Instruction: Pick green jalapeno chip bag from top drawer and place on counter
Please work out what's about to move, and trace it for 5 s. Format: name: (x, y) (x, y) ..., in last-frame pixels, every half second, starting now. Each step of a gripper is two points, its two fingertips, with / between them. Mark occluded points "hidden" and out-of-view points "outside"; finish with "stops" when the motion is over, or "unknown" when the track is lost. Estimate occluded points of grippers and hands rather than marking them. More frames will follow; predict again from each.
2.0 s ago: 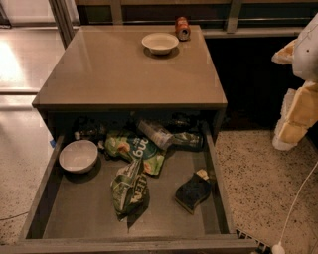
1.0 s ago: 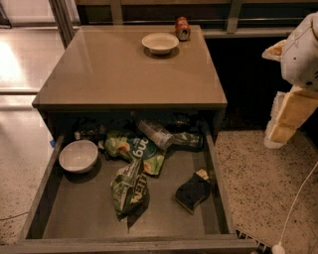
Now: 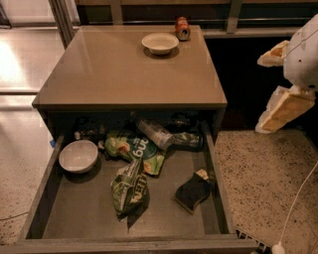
robot gripper: (258, 62)/(262, 130) (262, 50)/(267, 140) (261, 49)/(269, 146) (239, 59)/(252, 153) (220, 68)/(239, 160) (210, 73)/(231, 165) (208, 79)/(224, 170) (203, 90)/(216, 175) (201, 91)/(210, 177) (202, 87)/(208, 175) (203, 84)/(208, 175)

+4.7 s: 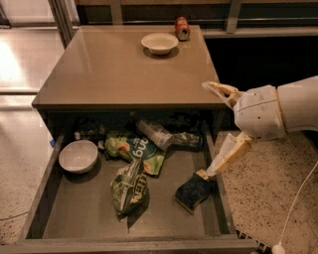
robot gripper: (203, 85)/(209, 174) (202, 84)/(208, 175) (189, 84)/(201, 177) (191, 85)/(206, 177) (190, 86)/(204, 178) (179, 95)/(195, 186) (176, 99)/(192, 189) (164, 102)/(181, 192) (145, 113)/(161, 201) (144, 112)/(160, 200) (138, 110)/(149, 195)

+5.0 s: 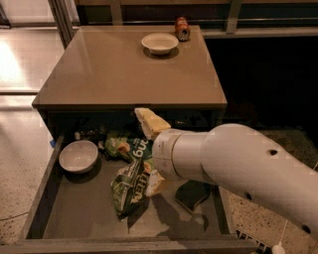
robot gripper: (138, 110)/(149, 195) (135, 109)/(145, 192) (131, 112)/(141, 194) (128, 115)/(138, 196) (127, 115)/(138, 196) (122, 123)/(134, 203) (120, 129)/(132, 208) (118, 135)/(129, 201) (118, 134)/(129, 201) (116, 146)/(123, 187) (115, 149)/(121, 185)

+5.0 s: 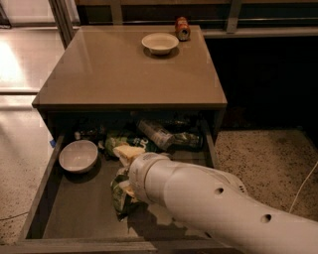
robot gripper: (115, 149)/(121, 185) (116, 136)/(127, 203) (115, 133)/(128, 210) (113, 139)/(124, 203) (112, 148)/(120, 193) (112, 158)/(116, 182) (109, 160)/(113, 179) (108, 153)/(115, 186) (108, 147)/(118, 193) (109, 143)/(120, 199) (109, 138)/(123, 204)

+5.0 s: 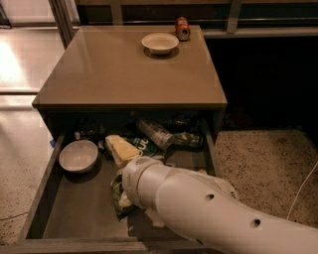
green jalapeno chip bag: (130, 189) (130, 189) (130, 189) (130, 189) (130, 190) (130, 190) (127, 190) (129, 186) (132, 183) stops
robot gripper: (109, 138)/(123, 204) (107, 137)/(120, 204) (105, 135)/(120, 206) (102, 139)/(120, 214) (99, 158)/(119, 230) (99, 157)/(118, 229) (93, 158)/(114, 228) (102, 149)/(119, 217) (111, 140)/(125, 206) (121, 138)/(133, 203) (132, 135)/(141, 200)

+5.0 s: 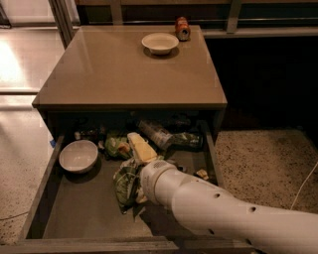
green jalapeno chip bag: (131, 183) (131, 183) (126, 175) (122, 168) (124, 167) (124, 167) (124, 167) (124, 168) (125, 170) (126, 168) (127, 167)
robot gripper: (132, 135)/(141, 200) (132, 134)/(140, 200) (130, 146)/(135, 187) (128, 158)/(130, 173) (129, 163)/(130, 168) (129, 163)/(130, 168) (129, 163)/(130, 168) (130, 148)/(135, 184) (132, 133)/(140, 200) (119, 133)/(131, 199) (106, 133)/(122, 198)

